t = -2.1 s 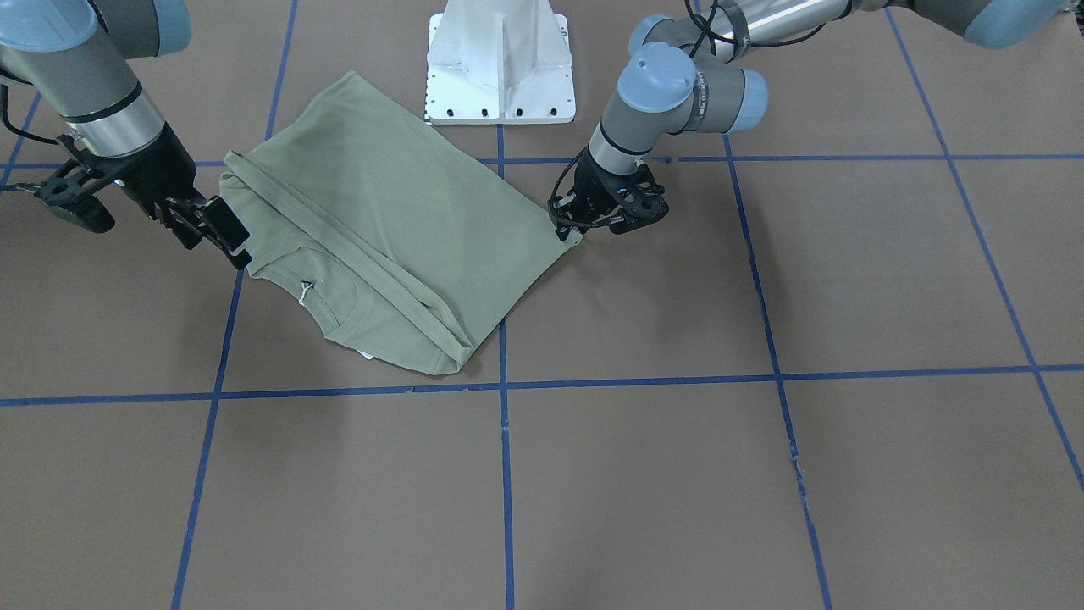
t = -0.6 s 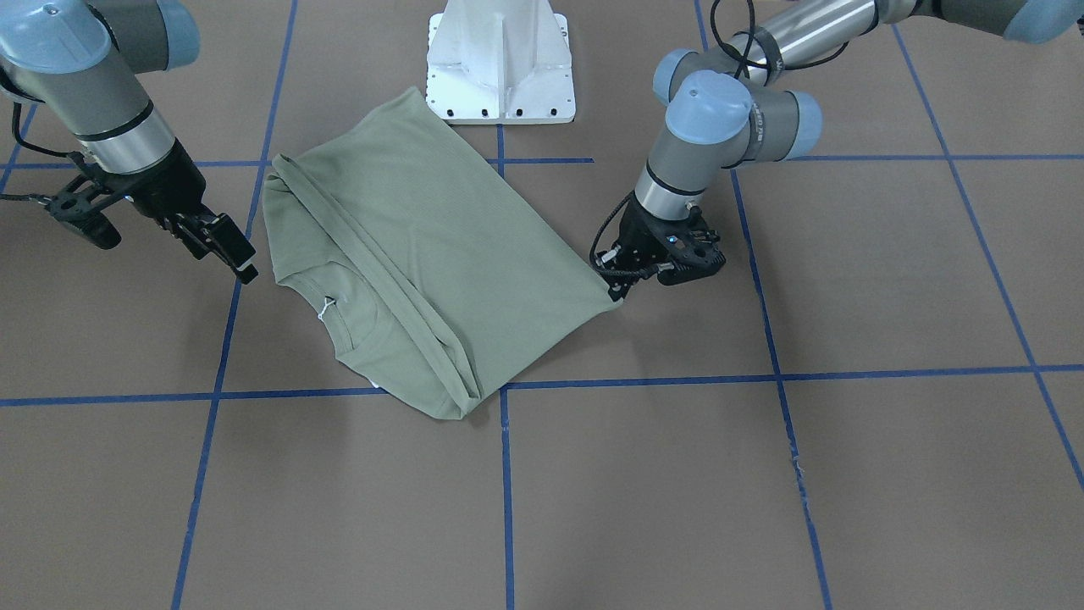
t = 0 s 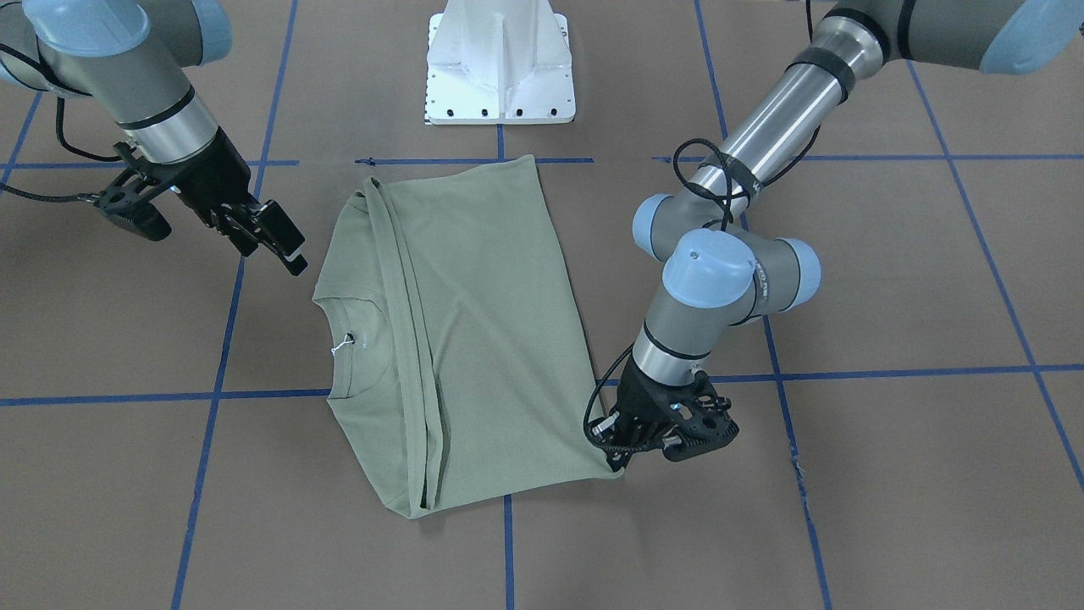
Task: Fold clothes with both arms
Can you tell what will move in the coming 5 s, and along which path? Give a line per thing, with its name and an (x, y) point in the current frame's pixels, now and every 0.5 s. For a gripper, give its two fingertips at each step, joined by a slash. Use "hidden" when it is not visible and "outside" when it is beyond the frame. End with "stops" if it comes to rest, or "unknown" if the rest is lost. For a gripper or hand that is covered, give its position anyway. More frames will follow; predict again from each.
light green T-shirt: (464, 337) (476, 365) stops
robot's left gripper: (616, 461)/(615, 461) (617, 517)/(616, 517) (617, 527)/(616, 527) (606, 518)/(590, 521) (620, 449)/(597, 451) (633, 428)/(611, 430) (634, 427)/(611, 428) (633, 427)/(610, 428) (630, 424)/(606, 424) (626, 415)/(602, 416) (638, 384)/(614, 384)
robot's right gripper: (299, 272)/(253, 255) (312, 270)/(266, 254) (329, 261)/(281, 246) (373, 233)/(323, 222) (424, 211)/(367, 207) (438, 218)/(381, 220) (426, 219)/(371, 223) (403, 227)/(349, 234) (327, 219)/(269, 227) (354, 232)/(293, 238) (373, 289)/(309, 294)

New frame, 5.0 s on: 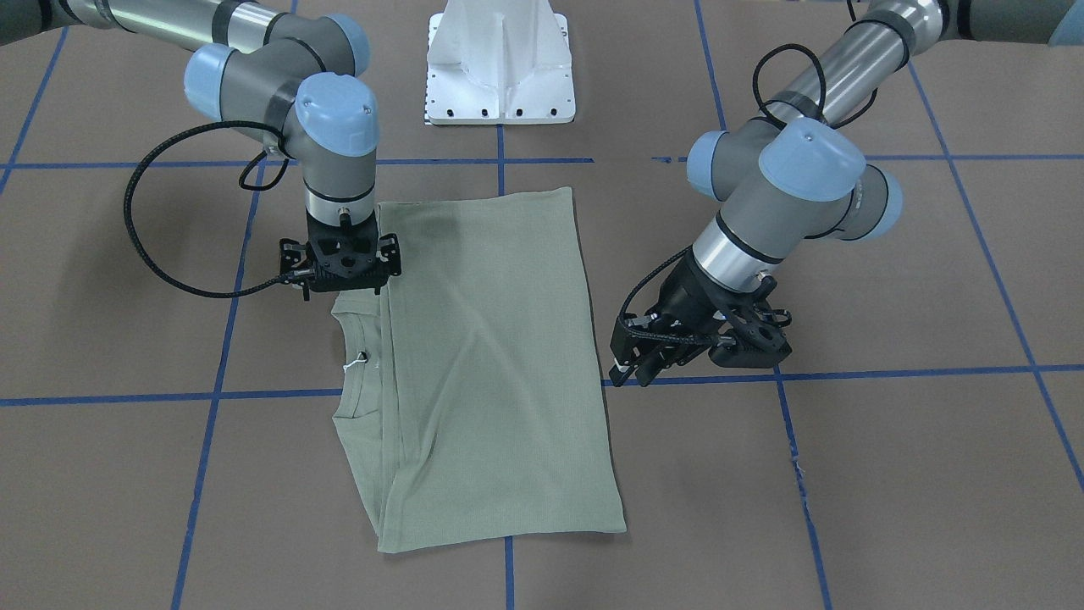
light green T-shirt: (479, 369) (479, 369) (479, 369) (479, 369) (479, 369) (479, 369) (479, 369) (477, 364) (470, 348) (466, 337) (466, 337)
robot's left gripper: (638, 383)/(614, 383) (653, 336)/(629, 332) (652, 329)/(629, 324) (651, 328)/(627, 323) (650, 328)/(626, 324) (653, 329)/(629, 324) (662, 326)/(639, 321) (662, 312)/(639, 309) (630, 234)/(610, 234) (585, 195)/(567, 198) (589, 180)/(570, 185)
robot's right gripper: (373, 291)/(310, 296) (404, 310)/(342, 307) (431, 264)/(381, 249) (415, 230)/(377, 208) (403, 230)/(370, 207) (394, 232)/(373, 217) (384, 225)/(382, 223) (388, 217)/(386, 216) (394, 182)/(392, 181) stops

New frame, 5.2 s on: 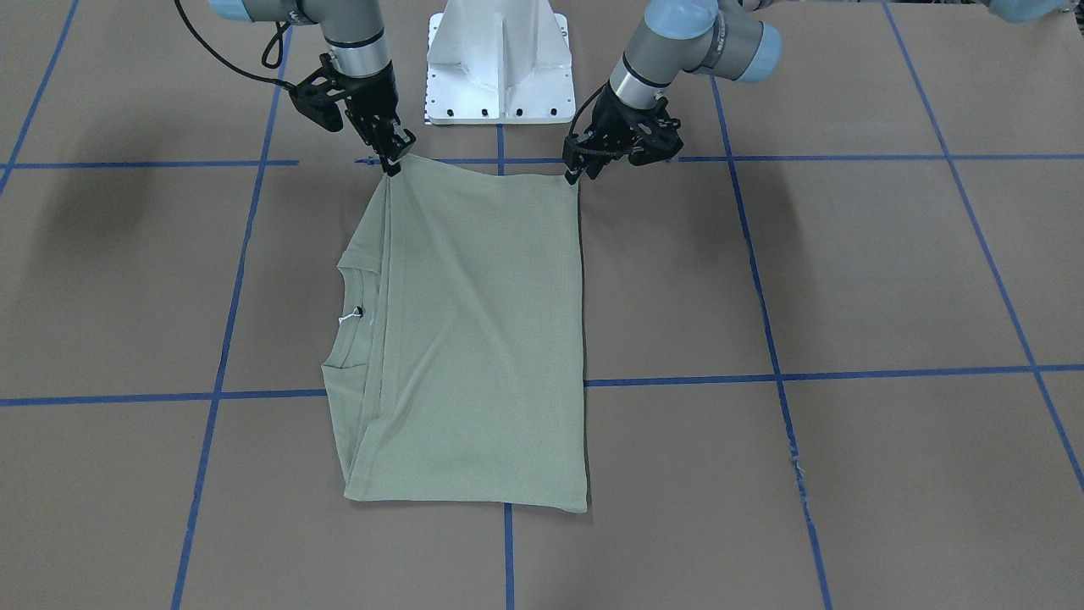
light green T-shirt: (466, 337) (466, 337) (466, 335) (468, 328) (470, 320) (471, 309) (473, 288) (474, 266) (474, 288) (475, 319) (478, 323)
robot's left gripper: (588, 178)/(568, 183) (583, 176)/(564, 181) (580, 177)/(563, 181) (569, 179)/(568, 180) (575, 168)/(575, 168) (586, 126)/(585, 126) (560, 78)/(560, 78) (553, 76)/(553, 76) (575, 165)/(574, 165) (592, 258)/(591, 258) (602, 309)/(601, 309)
robot's right gripper: (394, 176)/(392, 175) (392, 177)/(390, 176) (391, 178)/(389, 177) (390, 178)/(388, 177) (393, 177)/(391, 176) (407, 145)/(406, 144) (399, 111)/(397, 110) (392, 129)/(391, 128) (380, 207)/(378, 206) (375, 281)/(373, 280) (375, 332)/(373, 330)

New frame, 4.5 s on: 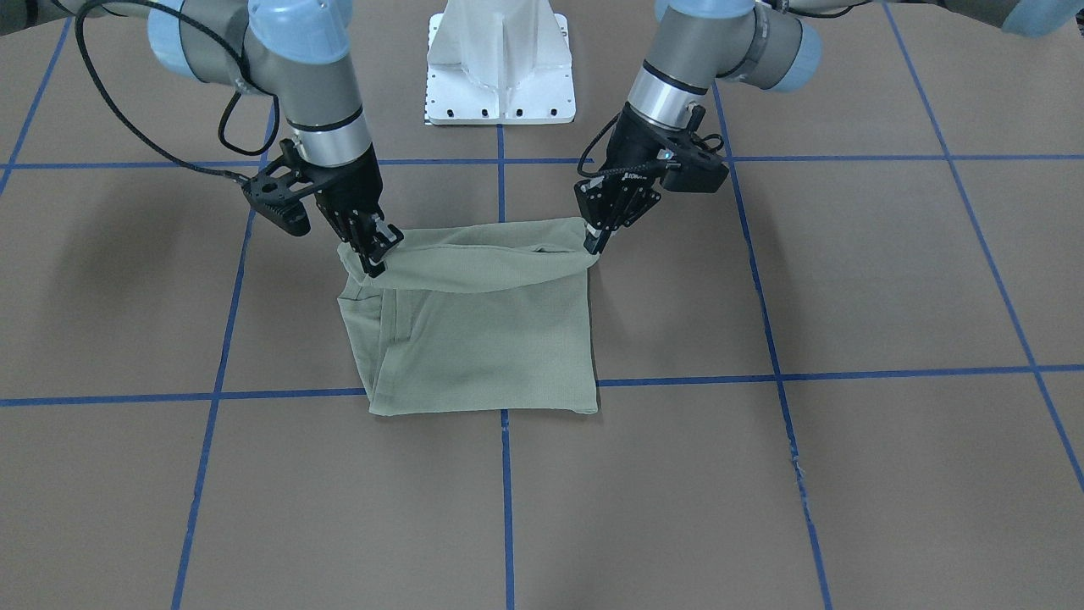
robot's left gripper: (591, 252)/(590, 252) (602, 305)/(601, 305) (606, 350)/(605, 350) (627, 414)/(611, 417) (668, 424)/(648, 426) (836, 408)/(814, 404) (1036, 365)/(998, 357) outside/(1031, 256) outside/(1044, 236) outside outside
robot's right gripper: (376, 275)/(374, 274) (374, 328)/(372, 327) (372, 368)/(367, 364) (372, 418)/(339, 401) (275, 452)/(213, 429) (41, 455)/outside outside outside outside outside outside

